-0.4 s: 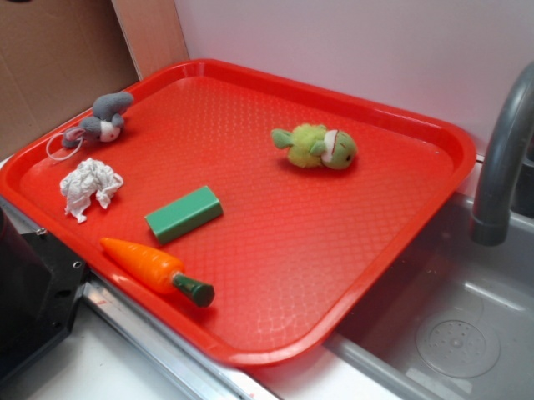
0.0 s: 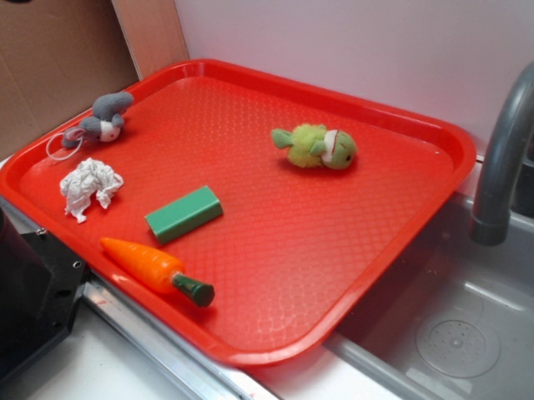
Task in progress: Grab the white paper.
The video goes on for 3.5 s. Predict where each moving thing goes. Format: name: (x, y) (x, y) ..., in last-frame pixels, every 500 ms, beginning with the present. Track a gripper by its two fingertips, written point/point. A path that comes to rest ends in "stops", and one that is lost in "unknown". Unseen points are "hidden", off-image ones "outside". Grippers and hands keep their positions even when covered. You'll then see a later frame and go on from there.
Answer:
crumpled white paper: (90, 187) (90, 187) (90, 187) (90, 187) (90, 187) (93, 187) (104, 177) (101, 157)
robot's right gripper: outside outside outside/(1, 70) (41, 103)/(55, 135) (85, 153)/(100, 188) (97, 174)/(108, 201) (110, 172)/(117, 187) (108, 139)/(116, 149)

